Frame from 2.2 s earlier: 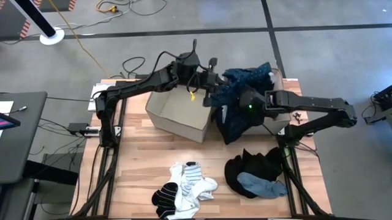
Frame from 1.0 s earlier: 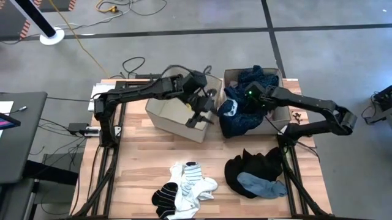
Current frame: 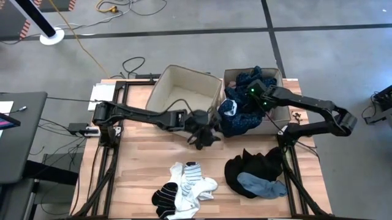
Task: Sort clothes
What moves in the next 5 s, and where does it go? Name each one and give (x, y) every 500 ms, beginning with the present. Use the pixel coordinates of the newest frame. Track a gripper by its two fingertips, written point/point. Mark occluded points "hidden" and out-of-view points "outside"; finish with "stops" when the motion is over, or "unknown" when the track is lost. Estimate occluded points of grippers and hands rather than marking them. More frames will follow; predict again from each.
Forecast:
navy patterned garment: (246, 103) (245, 103) (245, 103) (245, 103) (246, 102) (246, 101) (246, 100) (247, 98) stops
robot's left gripper: (226, 134)/(222, 140) (228, 132)/(224, 137) (227, 130)/(222, 135) (226, 130)/(222, 135) (226, 126)/(223, 132) (225, 126)/(222, 132) (225, 126)/(222, 133) (225, 126)/(222, 133) (225, 127)/(222, 133) (224, 129)/(221, 136) (224, 130)/(220, 137)
robot's right gripper: (248, 105)/(250, 103) (244, 107)/(250, 102) (246, 109)/(252, 104) (243, 105)/(247, 98) (235, 127)/(234, 117) (236, 128)/(236, 119) (237, 124)/(237, 123) (237, 114)/(237, 114) (255, 87)/(255, 87) (256, 97)/(256, 96) (251, 105)/(251, 105)

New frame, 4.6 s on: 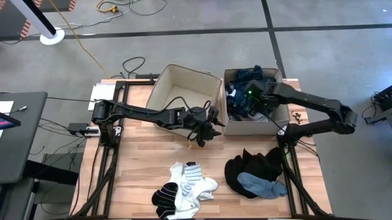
robot's left gripper: (224, 129)/(220, 136) (224, 130)/(220, 137) (221, 144)/(216, 150) (213, 150)/(208, 156) (223, 131)/(219, 137) (224, 127)/(219, 135) (196, 125)/(190, 134) (182, 159)/(174, 165) (177, 166)/(171, 172) (178, 165)/(173, 171) (182, 165)/(178, 169)
robot's right gripper: (254, 99)/(254, 98) (250, 107)/(250, 107) (242, 104)/(244, 101) (240, 106)/(245, 98) (241, 110)/(245, 103) (239, 117)/(242, 109) (239, 124)/(240, 115) (240, 133)/(240, 124) (239, 144)/(238, 134) (234, 156)/(232, 146) (233, 164)/(230, 154)

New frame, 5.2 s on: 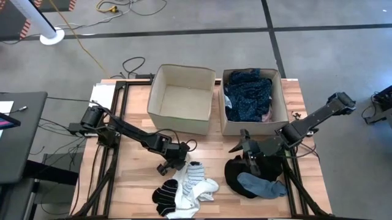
white sock: (181, 184) (184, 177) (188, 169) (190, 165) (191, 157) (193, 149) (195, 129) (197, 106) (198, 88) (195, 81) (192, 86)
robot's left gripper: (182, 165)/(181, 165) (186, 154)/(186, 154) (190, 150)/(189, 150) (192, 148)/(192, 148) (193, 147)/(193, 147) (191, 141)/(191, 143) (180, 134)/(178, 143) (177, 157)/(171, 165) (185, 172)/(178, 179) (186, 168)/(180, 175) (177, 153)/(173, 161)
robot's right gripper: (232, 163)/(229, 153) (231, 164)/(228, 153) (215, 170)/(213, 159) (197, 167)/(196, 157) (188, 162)/(187, 156) (192, 156)/(192, 156) (203, 133)/(203, 133) (200, 104)/(200, 104) (199, 86)/(199, 86) (195, 76)/(195, 76) (189, 82)/(189, 82)

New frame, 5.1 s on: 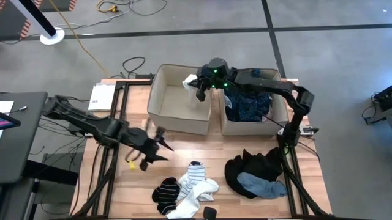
white sock: (192, 87) (192, 97) (195, 95) (205, 92) (199, 110) stops
robot's left gripper: (173, 150)/(169, 159) (161, 145)/(157, 155) (161, 147)/(157, 157) (161, 147)/(157, 157) (162, 147)/(158, 156) (162, 147)/(158, 156) (165, 149)/(161, 158) (183, 157)/(179, 166) (201, 161)/(197, 170) (219, 169)/(214, 177) (231, 169)/(227, 177)
robot's right gripper: (189, 84)/(189, 84) (192, 92)/(192, 92) (192, 94)/(194, 87) (203, 95)/(205, 85) (197, 95)/(200, 85) (216, 125)/(215, 116) (246, 156)/(245, 144) (257, 170)/(258, 157) (263, 181)/(266, 168) (266, 191)/(269, 177) (264, 189)/(268, 176)

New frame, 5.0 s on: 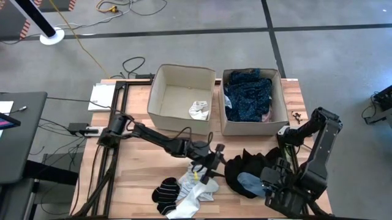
black garment: (253, 170) (253, 170) (253, 170) (253, 170) (252, 171) (248, 174) (246, 175) (245, 174) stops
blue sock: (262, 186) (262, 186) (262, 186) (262, 186) (260, 186) (251, 189) (248, 191) (247, 189) (246, 188) stops
robot's left gripper: (231, 169)/(227, 177) (239, 173)/(235, 181) (239, 170)/(236, 177) (235, 172)/(231, 179) (234, 174)/(230, 180) (233, 176)/(229, 183) (228, 174)/(223, 181) (219, 173)/(214, 179) (218, 169)/(213, 176) (223, 169)/(218, 176) (221, 168)/(218, 175)
robot's right gripper: (264, 189)/(268, 176) (262, 187)/(266, 174) (260, 186)/(264, 172) (252, 184)/(257, 171) (251, 178)/(252, 172) (241, 175)/(241, 175) (237, 179)/(238, 174) (235, 175)/(236, 171) (233, 171)/(234, 165) stops

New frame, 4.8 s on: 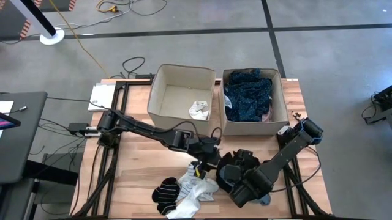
black garment: (243, 174) (243, 174) (243, 174) (243, 174) (243, 173) (238, 169) (230, 164) (227, 161) stops
blue sock: (244, 186) (244, 186) (245, 186) (245, 186) (244, 186) (237, 181) (225, 174) (221, 171) (221, 168) (222, 165) (223, 163)
robot's left gripper: (223, 162)/(220, 170) (223, 170)/(218, 178) (226, 169)/(222, 177) (230, 166)/(226, 174) (227, 171)/(227, 171) (219, 162)/(219, 162) (206, 145)/(206, 145) (203, 148)/(203, 148) (200, 142)/(200, 142) (200, 130)/(194, 140) (215, 146)/(206, 159)
robot's right gripper: (233, 170)/(234, 164) (232, 170)/(234, 164) (233, 170)/(234, 164) (232, 170)/(234, 164) (233, 168)/(234, 163) (241, 169)/(244, 159) (233, 178)/(236, 165) (224, 166)/(228, 156) (226, 165)/(226, 165) (228, 159)/(228, 159) (223, 146)/(223, 146)

